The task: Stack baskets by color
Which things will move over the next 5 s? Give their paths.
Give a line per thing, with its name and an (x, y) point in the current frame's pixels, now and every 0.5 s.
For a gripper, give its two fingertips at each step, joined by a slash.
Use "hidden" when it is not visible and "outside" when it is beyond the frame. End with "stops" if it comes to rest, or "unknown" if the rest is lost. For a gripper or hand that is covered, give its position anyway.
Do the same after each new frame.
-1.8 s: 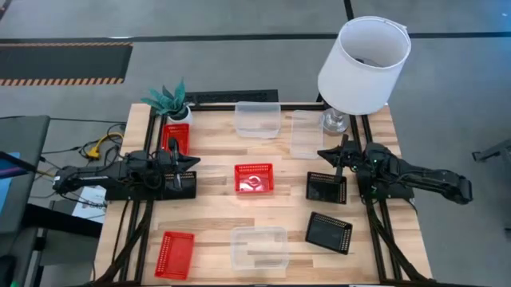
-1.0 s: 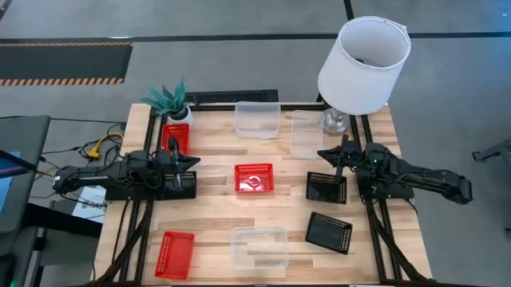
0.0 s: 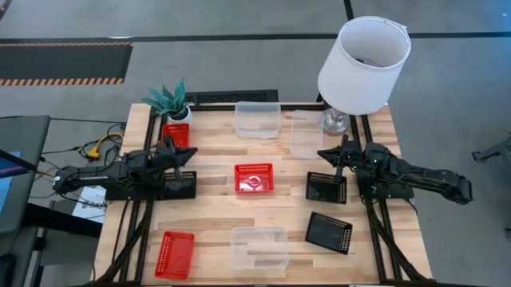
black plastic basket: (327, 188) (327, 188) (327, 188) (327, 188) (327, 188) (327, 188) (323, 186) (319, 183) (300, 175) (245, 166) (196, 171)
robot's left gripper: (198, 150)/(198, 150) (195, 144)/(195, 144) (192, 150)/(192, 150) (198, 153)/(198, 153) (201, 148)/(204, 157) (197, 150)/(202, 160) (197, 152)/(202, 162) (194, 155)/(199, 164) (197, 151)/(202, 161) (190, 127)/(194, 137) (183, 122)/(187, 131)
robot's right gripper: (317, 153)/(317, 152) (317, 150)/(318, 149) (321, 143)/(321, 142) (318, 162)/(321, 158) (325, 170)/(339, 166) (333, 184)/(348, 182) (335, 195)/(351, 195) (338, 194)/(339, 194) (326, 177)/(327, 177) (259, 164)/(259, 164) (199, 174)/(199, 174)

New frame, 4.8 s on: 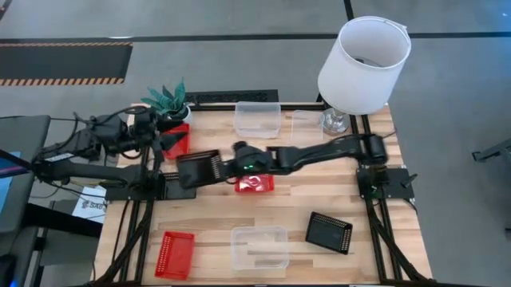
black plastic basket: (200, 169) (189, 174) (178, 178) (175, 181) (176, 183) stops
robot's right gripper: (216, 169)/(217, 169) (190, 173)/(190, 173) (186, 181)/(186, 181) (190, 185)/(190, 185) (189, 185)/(192, 185) (186, 184)/(194, 186) (182, 181)/(190, 182) (184, 182)/(192, 182) (182, 181)/(187, 180) (187, 179)/(187, 179) (191, 180)/(192, 180)

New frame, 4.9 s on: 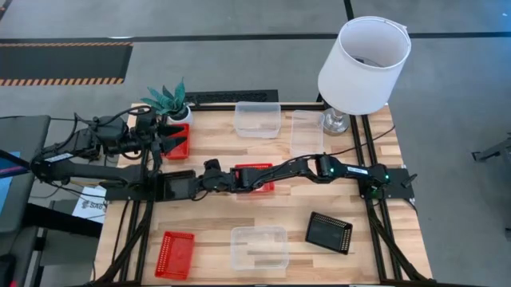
black plastic basket: (329, 233) (329, 233) (329, 233) (329, 233) (329, 233) (327, 237) (321, 225) (290, 187) (228, 173) (184, 180) (176, 183)
robot's left gripper: (185, 129)/(187, 138) (185, 130)/(187, 139) (185, 132)/(187, 142) (189, 134)/(191, 144) (197, 137)/(200, 146) (197, 135)/(201, 144) (197, 135)/(201, 143) (196, 144)/(198, 153) (196, 150)/(193, 161) (183, 147)/(177, 159) (183, 147)/(178, 159)
robot's right gripper: (191, 180)/(191, 180) (189, 175)/(189, 175) (273, 205)/(275, 204) (323, 243)/(334, 242) (340, 239)/(355, 238) (339, 239)/(350, 238) (338, 227)/(338, 227) (316, 176)/(316, 176) (234, 169)/(234, 169) (193, 176)/(193, 176) (186, 181)/(186, 181)

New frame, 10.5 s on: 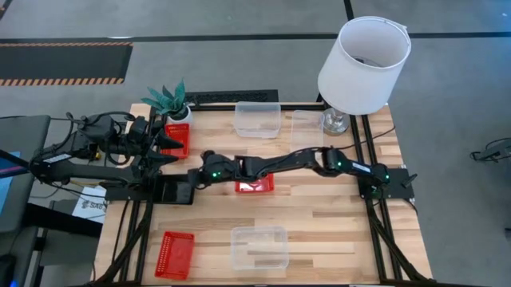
red plastic basket: (175, 255) (175, 255) (175, 255) (175, 255) (175, 255) (175, 255) (175, 255) (175, 255) (179, 254) (237, 191) (253, 174)
robot's left gripper: (184, 147)/(179, 159) (185, 147)/(180, 158) (185, 146)/(181, 157) (187, 152)/(183, 163) (179, 201)/(173, 212) (179, 229)/(172, 242) (182, 231)/(178, 243) (184, 234)/(183, 235) (188, 235)/(188, 235) (229, 177)/(229, 177) (243, 175)/(243, 175)
robot's right gripper: (182, 179)/(187, 178) (183, 181)/(184, 181) (184, 181)/(184, 181) (198, 171)/(198, 171) (263, 175)/(264, 175) (283, 186)/(283, 185) (309, 190)/(309, 190) (316, 192)/(316, 192) (310, 192)/(310, 191) (313, 176)/(313, 175) (341, 156)/(341, 155)

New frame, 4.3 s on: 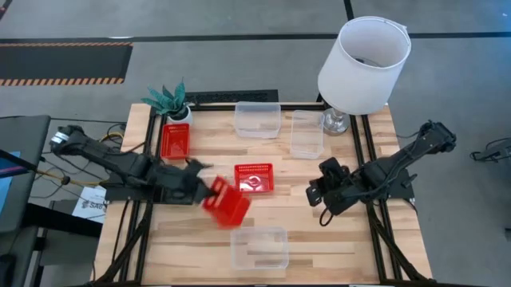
red plastic basket: (227, 203) (252, 174) stops
red plastic basket: (175, 141) (175, 141) (175, 141) (175, 141) (175, 141) (175, 141) (175, 141) (175, 141) (177, 141) (180, 141) (199, 130)
robot's left gripper: (220, 194)/(220, 194) (239, 176)/(239, 176) (238, 172)/(238, 172) (238, 173)/(238, 173) (239, 175)/(239, 175) (235, 176)/(240, 176) (217, 162)/(229, 164) (187, 137)/(199, 142) (181, 144)/(192, 147) (188, 148)/(194, 150) (206, 144)/(206, 144)
robot's right gripper: (308, 184)/(309, 183) (333, 162)/(333, 161) (348, 151)/(349, 151) (347, 152)/(347, 152) (345, 154)/(346, 154) (345, 154)/(345, 154) (344, 154)/(344, 154) (342, 156)/(342, 155) (339, 157)/(339, 157) (338, 152)/(339, 152) (338, 151)/(338, 151)

